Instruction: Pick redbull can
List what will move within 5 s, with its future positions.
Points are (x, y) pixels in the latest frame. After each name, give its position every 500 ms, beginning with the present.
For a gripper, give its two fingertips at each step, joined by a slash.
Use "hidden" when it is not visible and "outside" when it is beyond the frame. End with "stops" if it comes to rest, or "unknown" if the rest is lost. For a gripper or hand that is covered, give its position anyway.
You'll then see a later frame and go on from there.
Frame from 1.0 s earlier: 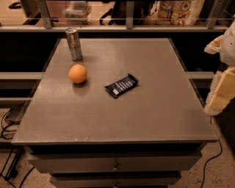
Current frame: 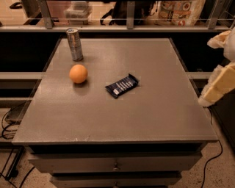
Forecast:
white robot gripper with padded yellow fingers: (202, 102)/(209, 44) (193, 96)/(203, 41) (184, 90)/(197, 39) (163, 86)/(183, 43) (131, 77)/(158, 44) (102, 65)/(132, 38) (97, 65)/(127, 39) (85, 62)/(113, 39) (73, 58)/(100, 38) (67, 53)/(90, 37) (65, 49)/(81, 37)

